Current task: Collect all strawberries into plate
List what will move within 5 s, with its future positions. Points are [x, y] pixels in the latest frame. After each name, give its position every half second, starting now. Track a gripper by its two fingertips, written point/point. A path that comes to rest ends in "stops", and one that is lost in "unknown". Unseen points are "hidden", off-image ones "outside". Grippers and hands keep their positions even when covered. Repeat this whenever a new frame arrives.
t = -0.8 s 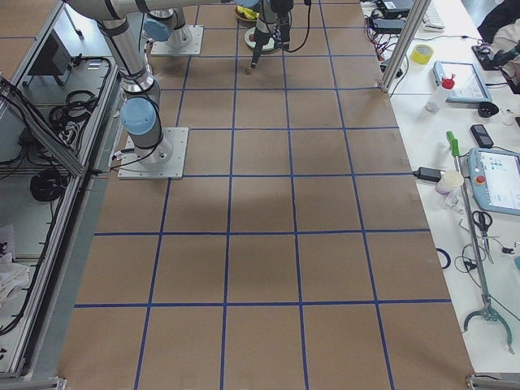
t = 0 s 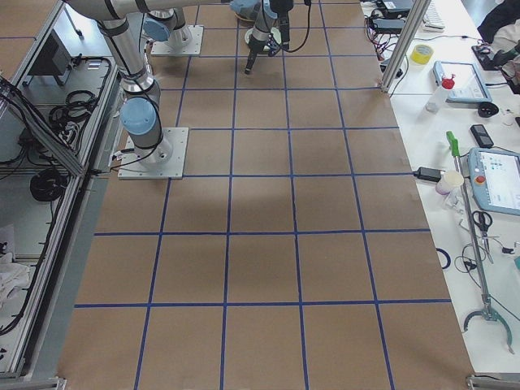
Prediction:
small red strawberry: [248, 71] [253, 67] [259, 64] [263, 62] hidden hidden hidden hidden hidden hidden hidden
robot's left gripper: [249, 65]/[246, 74] [249, 68]/[247, 73] [250, 68]/[249, 72] [268, 56]/[267, 60] [276, 35]/[277, 38] [274, 29]/[275, 32] [270, 24]/[272, 31] [275, 7]/[278, 16] outside outside outside

